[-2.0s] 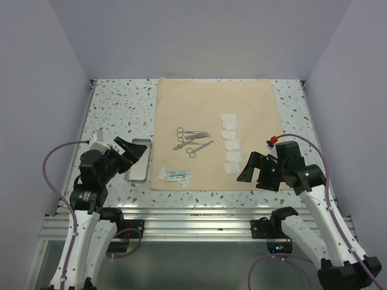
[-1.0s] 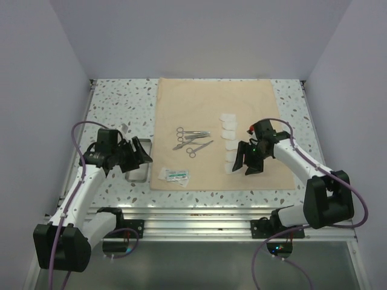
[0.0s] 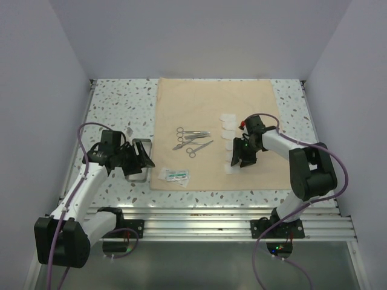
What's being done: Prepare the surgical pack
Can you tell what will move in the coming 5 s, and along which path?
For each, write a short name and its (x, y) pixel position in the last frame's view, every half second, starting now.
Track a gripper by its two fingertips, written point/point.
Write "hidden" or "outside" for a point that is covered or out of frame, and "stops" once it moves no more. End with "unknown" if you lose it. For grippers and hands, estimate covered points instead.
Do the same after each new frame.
white gauze pad: (232, 168) (233, 167) (231, 160) (231, 157) (231, 154) (231, 155) (232, 156) (233, 157) (233, 157) (231, 157) (228, 146)
white gauze pad: (233, 156) (233, 156) (233, 156) (233, 156) (233, 156) (233, 156) (233, 156) (233, 156) (233, 156) (232, 157) (228, 146)
robot's right gripper: (232, 165)/(240, 166) (236, 165)/(237, 165) (234, 153)/(234, 153) (230, 151)/(230, 151) (232, 149)/(232, 149) (236, 153)/(236, 153) (237, 155)/(237, 155) (237, 156)/(240, 156) (235, 155)/(242, 156) (236, 156)/(238, 156) (234, 145)/(234, 145)

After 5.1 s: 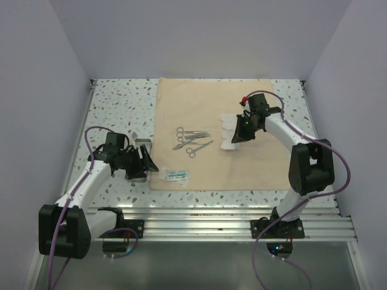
white gauze pad: (228, 144) (227, 140) (228, 144) (230, 146) (230, 146) (231, 146) (231, 146) (229, 146) (221, 166) (210, 194) (207, 202)
white gauze pad: (228, 144) (227, 140) (228, 144) (230, 146) (230, 146) (231, 146) (231, 146) (229, 146) (221, 166) (210, 194) (207, 202)
white gauze pad: (232, 145) (232, 145) (232, 145) (232, 145) (232, 145) (232, 145) (231, 146) (229, 146) (221, 166) (210, 194) (207, 202)
robot's left gripper: (146, 175)/(158, 170) (147, 175)/(158, 170) (147, 176)/(158, 170) (147, 176)/(158, 170) (147, 176)/(158, 170) (147, 175)/(159, 170) (148, 175)/(159, 170) (151, 172)/(163, 167) (158, 154)/(171, 157) (184, 168)/(188, 181) (200, 179)/(202, 192)
robot's right gripper: (233, 142)/(233, 142) (231, 137)/(231, 137) (234, 140)/(234, 140) (235, 144)/(235, 144) (234, 143)/(238, 143) (232, 143)/(241, 144) (232, 144)/(239, 145) (233, 144)/(233, 144) (215, 149)/(215, 149) (210, 191)/(210, 191) (208, 194)/(208, 194)

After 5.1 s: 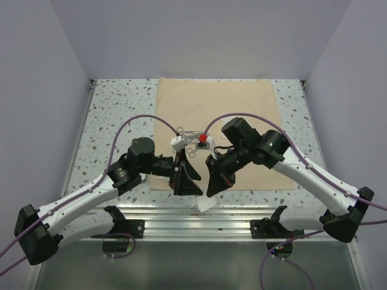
white gauze pad: (207, 202) (204, 201) (191, 181) (161, 160) (138, 155) (141, 152) (143, 149) (144, 148) (143, 149) stops
white gauze pad: (207, 202) (204, 201) (191, 181) (161, 160) (138, 155) (141, 152) (143, 149) (144, 148) (143, 149) stops
white gauze pad: (207, 202) (204, 201) (191, 181) (161, 160) (138, 155) (141, 152) (143, 149) (144, 148) (143, 149) stops
robot's left gripper: (201, 179)/(203, 192) (204, 186)/(203, 195) (196, 182)/(196, 182) (148, 154)/(148, 154) (134, 153)/(134, 153) (136, 151)/(136, 151) (137, 148)/(137, 148) (140, 144)/(140, 144) (138, 150)/(142, 141) (137, 153)/(141, 143) (148, 140)/(155, 137)
robot's right gripper: (208, 194)/(208, 194) (206, 192)/(206, 192) (205, 185)/(214, 176) (215, 166)/(231, 163) (216, 171)/(231, 167) (217, 174)/(232, 168) (217, 174)/(232, 168) (218, 176)/(233, 170) (218, 176)/(233, 170) (216, 173)/(230, 167) (223, 133)/(236, 136)

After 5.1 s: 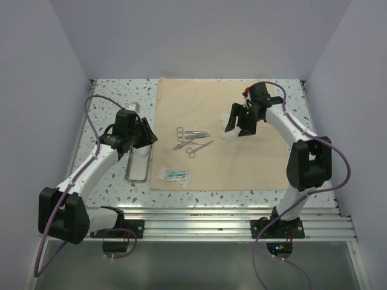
white gauze pad: (229, 135) (229, 135) (229, 135) (228, 135) (228, 135) (229, 135) (229, 135) (227, 135) (222, 131) (221, 120) (226, 122)
robot's left gripper: (150, 141)/(156, 139) (154, 146)/(163, 146) (155, 146)/(164, 146) (159, 147)/(163, 147) (161, 146)/(165, 146) (162, 147)/(165, 147) (163, 147)/(166, 147) (163, 148)/(166, 148) (160, 148)/(169, 148) stops
robot's right gripper: (225, 131)/(238, 135) (227, 132)/(237, 135) (227, 133)/(237, 135) (230, 135)/(231, 135) (227, 126)/(227, 126) (230, 127)/(237, 128) (230, 134)/(237, 135) (233, 136)/(233, 136) (222, 127)/(222, 127) (224, 116)/(224, 116) (232, 118)/(232, 118)

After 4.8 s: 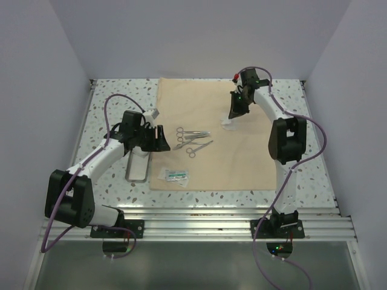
robot's right gripper: (230, 118)/(230, 118) (230, 120)/(230, 120) (227, 121)/(227, 121) (226, 115)/(226, 115) (230, 124)/(230, 124) (233, 125)/(233, 125) (235, 127)/(235, 127) (234, 124)/(236, 124) (231, 127)/(239, 128) (230, 126)/(237, 127) (233, 127)/(234, 127)

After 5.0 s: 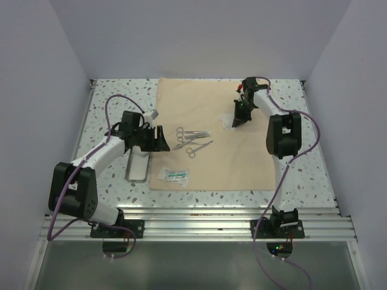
white gauze pad: (229, 125) (215, 113) (219, 113) (223, 115) (225, 118) (226, 119) stops
white gauze pad: (229, 125) (215, 113) (219, 113) (223, 115) (225, 118) (226, 119) stops
robot's right gripper: (233, 127)/(233, 127) (220, 112)/(220, 112) (223, 110)/(223, 110) (227, 114)/(227, 114) (230, 118)/(230, 118) (230, 121)/(233, 121) (228, 120)/(235, 121) (229, 119)/(237, 120) (232, 117)/(241, 118) (230, 119)/(238, 119) (232, 119)/(232, 119)

